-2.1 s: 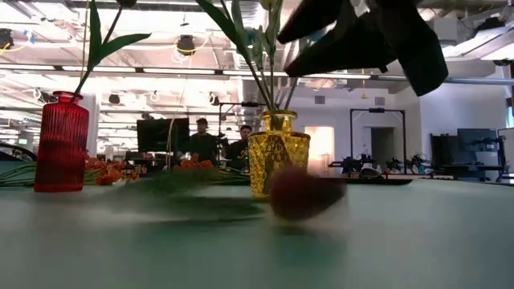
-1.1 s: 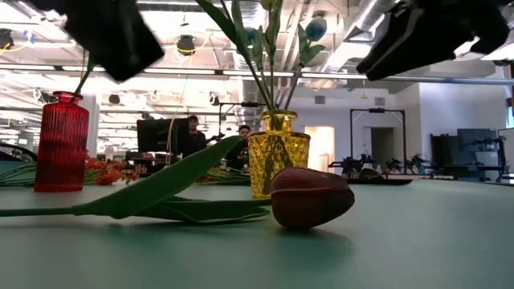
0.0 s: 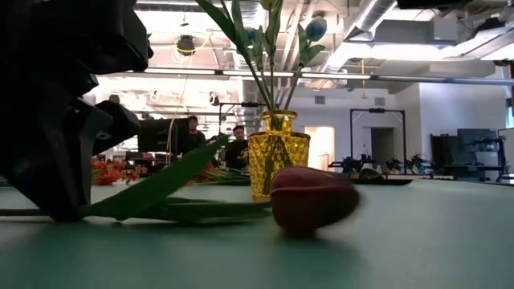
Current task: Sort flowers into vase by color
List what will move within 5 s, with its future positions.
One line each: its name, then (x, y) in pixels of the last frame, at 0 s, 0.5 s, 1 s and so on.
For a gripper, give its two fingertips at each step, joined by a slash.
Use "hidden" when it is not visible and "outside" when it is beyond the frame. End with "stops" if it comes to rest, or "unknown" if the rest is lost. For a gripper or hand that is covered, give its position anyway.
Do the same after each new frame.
dark red tulip with long stem: (193, 197) (32, 58) hidden hidden hidden hidden (77, 15) (79, 12) (82, 8) (54, 10) (26, 12)
robot's left gripper: (74, 220)/(70, 220) outside outside outside outside outside outside outside outside outside outside
robot's right gripper: outside/(396, 4) outside outside outside (370, 38)/(368, 40) (362, 50)/(361, 51) (358, 58)/(357, 60) (354, 62)/(353, 64) (342, 32)/(341, 34) outside outside

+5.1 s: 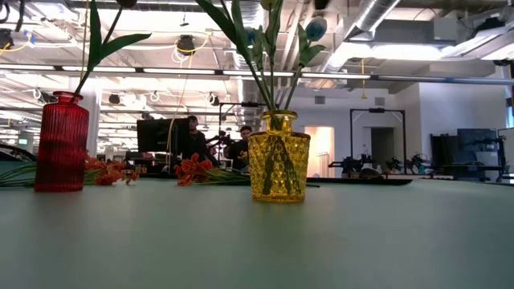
dark red tulip with long stem: (21, 13) (19, 16) (16, 22) (23, 31) (34, 34) (43, 34) (51, 34) (59, 35) (63, 37) (64, 39) (65, 42)

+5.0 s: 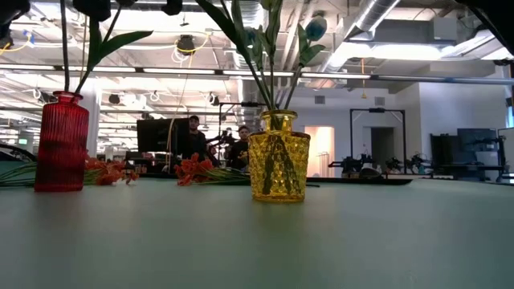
dark red tulip with long stem: (65, 42) (62, 43) (60, 44) hidden hidden hidden (28, 21) (57, 33) (68, 38) (75, 39) (82, 43)
dark red tulip: (98, 53) (98, 53) (98, 53) (90, 53) (80, 53) stops
robot's left gripper: outside outside outside outside outside outside outside outside outside outside (103, 26)/(103, 26)
robot's right gripper: outside outside outside outside/(134, 4) outside (185, 7)/(210, 17) (230, 17)/(247, 14) (227, 9)/(236, 9) outside outside outside

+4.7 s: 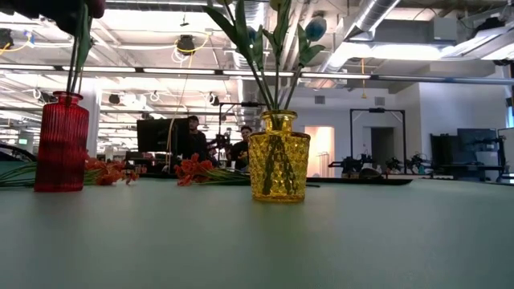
dark red tulip with long stem: (77, 40) (85, 45) (71, 47) (62, 48) stops
orange flower sprig: (229, 173) (229, 173) (229, 173) (229, 173) (229, 173) (229, 173) (229, 173) (237, 173) (243, 170) (240, 174) (240, 174)
robot's left gripper: outside (106, 34)/(106, 34) (86, 28)/(74, 13) (65, 30)/(53, 15) (66, 42)/(50, 21) (68, 46)/(55, 26) (73, 49)/(61, 29) (65, 50)/(51, 30) (10, 23)/outside (3, 31)/outside (7, 31)/outside
robot's right gripper: outside outside outside (356, 27)/(359, 31) (363, 116)/(367, 119) (317, 163)/(319, 164) (304, 185)/(306, 185) (314, 198)/(314, 198) (311, 159)/(311, 160) (282, 113)/(283, 114) (278, 169)/(281, 170)

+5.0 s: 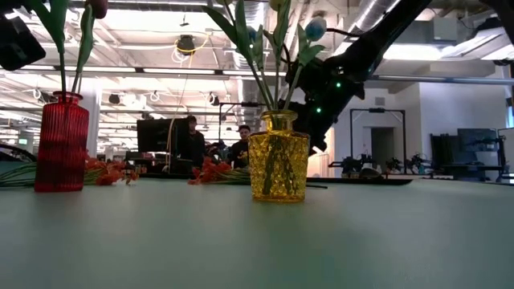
orange flower sprig: (240, 174) (240, 174) (238, 174) (237, 174) (240, 130) hidden hidden hidden hidden hidden hidden
robot's left gripper: (7, 31)/outside (10, 32)/outside (9, 32)/outside (2, 32)/outside (23, 36)/outside outside outside outside outside outside outside
robot's right gripper: (278, 169)/(281, 170) (281, 181)/(292, 181) (290, 200)/(298, 198) (288, 191)/(288, 191) (268, 149)/(268, 149) (287, 55)/(288, 55) outside outside outside outside outside

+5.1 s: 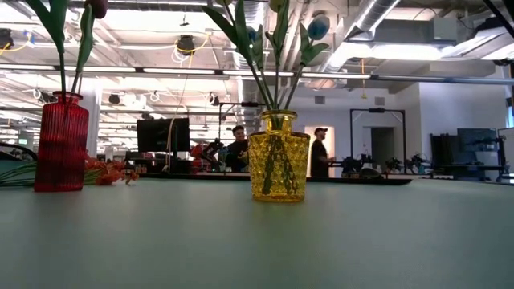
dark red tulip with long stem: (59, 48) (59, 48) (59, 48) (59, 48) (59, 48) (62, 49) (70, 51) (65, 49) stops
dark red tulip: (84, 53) (84, 53) (84, 53) (84, 53) (84, 53) (86, 56) (92, 63) (85, 51) stops

